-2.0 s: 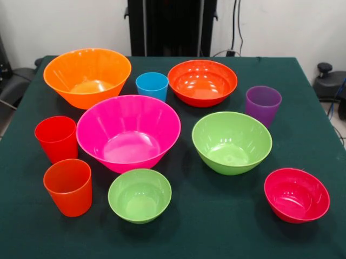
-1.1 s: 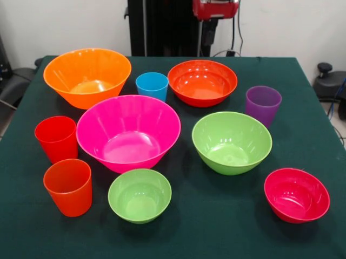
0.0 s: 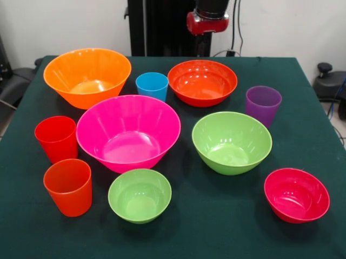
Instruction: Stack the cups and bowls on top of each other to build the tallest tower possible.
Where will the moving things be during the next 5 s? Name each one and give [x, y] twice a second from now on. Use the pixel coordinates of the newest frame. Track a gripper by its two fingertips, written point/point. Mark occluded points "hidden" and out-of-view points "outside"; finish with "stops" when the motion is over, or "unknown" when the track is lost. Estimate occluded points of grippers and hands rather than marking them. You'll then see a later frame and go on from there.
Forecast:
gripper: [203, 54]/[203, 54] [203, 56]/[203, 56] [207, 58]/[207, 58] [222, 65]/[222, 65] [222, 66]/[222, 66] [211, 61]/[211, 61] [216, 64]/[216, 64] [213, 65]/[213, 65] [211, 64]/[211, 64] [212, 64]/[211, 64] [218, 64]/[204, 65]

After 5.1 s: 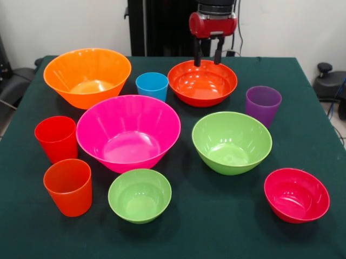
large orange bowl: [87, 78] [87, 78] [87, 78] [87, 78] [87, 78] [87, 78] [87, 78] [83, 78] [80, 79] stops
gripper: [218, 64]/[204, 65] [205, 63]/[191, 64] [174, 60]/[159, 60] [162, 60]/[147, 60] [166, 76]/[152, 76] [162, 83]/[149, 83] [161, 77]/[148, 78] [149, 64]/[135, 65] [147, 58]/[131, 58] [154, 58]/[138, 58] [153, 58]/[137, 58]

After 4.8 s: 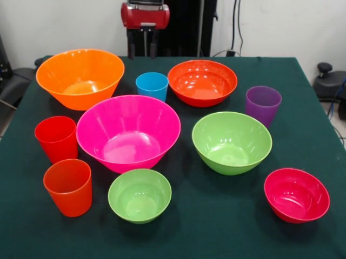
gripper: [154, 58]/[138, 58] [149, 56]/[132, 57] [144, 54]/[127, 54] [149, 52]/[134, 53] [151, 50]/[137, 52] [139, 50]/[124, 51] [131, 49]/[114, 49] [144, 51]/[128, 52] [150, 52]/[135, 54] [145, 50]/[131, 51] [138, 47]/[124, 48]

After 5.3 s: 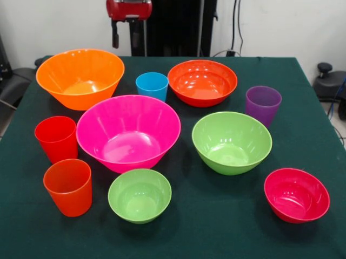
gripper: [137, 47]/[123, 48] [135, 48]/[120, 49] [136, 53]/[123, 55] [134, 52]/[121, 54] [132, 51]/[118, 52] [128, 52]/[114, 53] [126, 48]/[111, 49] [132, 48]/[116, 49] [136, 49]/[121, 51] [144, 50]/[130, 52] [145, 50]/[130, 52]

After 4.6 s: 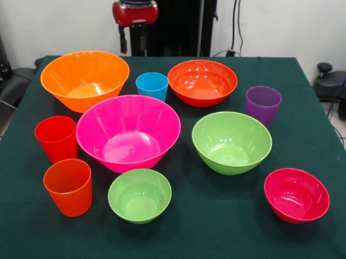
gripper: [145, 51]/[131, 53] [144, 51]/[130, 53] [145, 51]/[131, 53] [159, 52]/[145, 54] [167, 48]/[152, 50] [182, 40]/[165, 41] [202, 35]/[185, 34] [208, 32]/[191, 31] [208, 37]/[190, 36] [223, 40]/[205, 41] [234, 37]/[217, 39]

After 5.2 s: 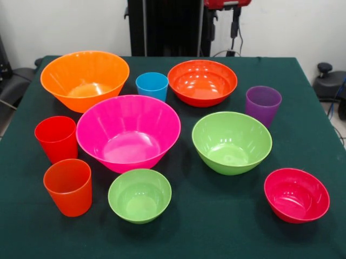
gripper: [235, 37]/[218, 39] [245, 43]/[230, 46] [248, 52]/[233, 54] [237, 56]/[222, 59] [230, 59]/[216, 61] [227, 61]/[214, 63] [224, 65]/[211, 66] [223, 70]/[210, 72] [221, 74]/[209, 75] [225, 74]/[212, 75] [235, 74]/[221, 75]

